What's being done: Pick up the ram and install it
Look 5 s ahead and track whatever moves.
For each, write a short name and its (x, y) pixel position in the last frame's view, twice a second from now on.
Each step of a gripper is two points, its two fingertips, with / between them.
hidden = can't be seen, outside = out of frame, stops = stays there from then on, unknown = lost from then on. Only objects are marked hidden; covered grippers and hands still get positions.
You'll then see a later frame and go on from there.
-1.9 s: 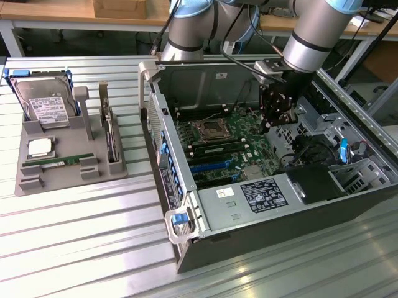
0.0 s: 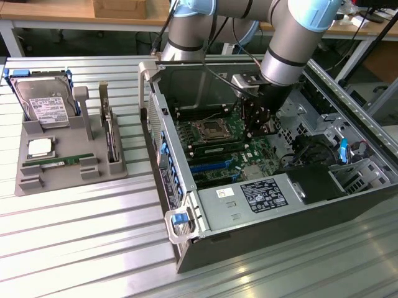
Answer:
gripper: (245, 140)/(246, 140) (245, 141)/(245, 141) (236, 140)/(236, 140) (216, 143)/(216, 143) (200, 146)/(200, 146) (198, 149)/(198, 149) (201, 145)/(201, 145) (216, 142)/(216, 143) (238, 139)/(238, 139) (252, 137)/(252, 137) (258, 131)/(258, 131)

